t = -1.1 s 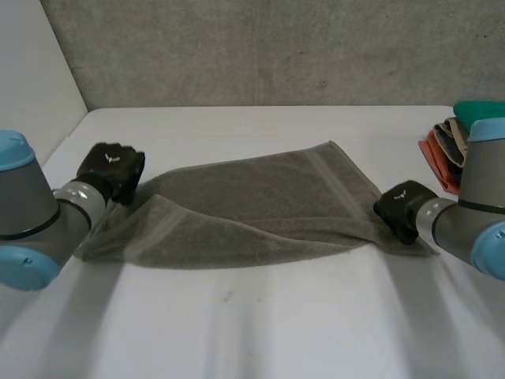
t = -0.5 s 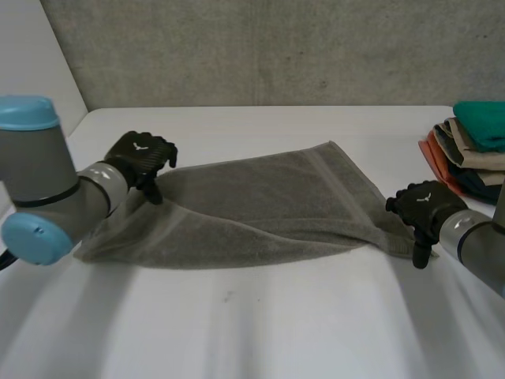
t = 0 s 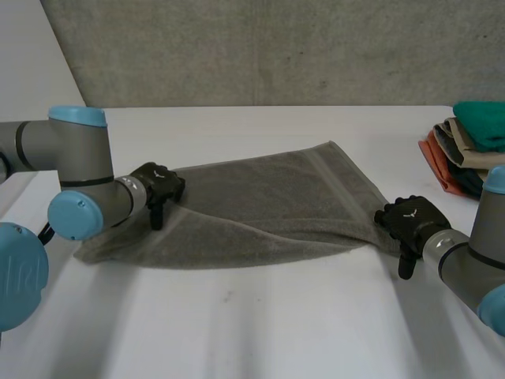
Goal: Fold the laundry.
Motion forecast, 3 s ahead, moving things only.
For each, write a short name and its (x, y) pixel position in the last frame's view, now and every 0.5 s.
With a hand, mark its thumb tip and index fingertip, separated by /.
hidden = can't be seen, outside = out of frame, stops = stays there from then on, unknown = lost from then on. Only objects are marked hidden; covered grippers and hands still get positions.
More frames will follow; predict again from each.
gray-brown towel: (258, 213) (258, 212) (256, 209) (247, 208) (252, 208) (256, 91) (257, 108)
left black-gloved robot hand: (156, 227)/(178, 198) (159, 215)/(174, 197) (158, 198)/(173, 179) (153, 189)/(167, 172) (131, 177)/(145, 161) outside (123, 203)/(134, 186)
right black-gloved robot hand: (405, 276)/(378, 220) (410, 275)/(382, 221) (407, 270)/(381, 213) (427, 226)/(408, 194) (438, 196)/(419, 175) outside (400, 205)/(383, 186)

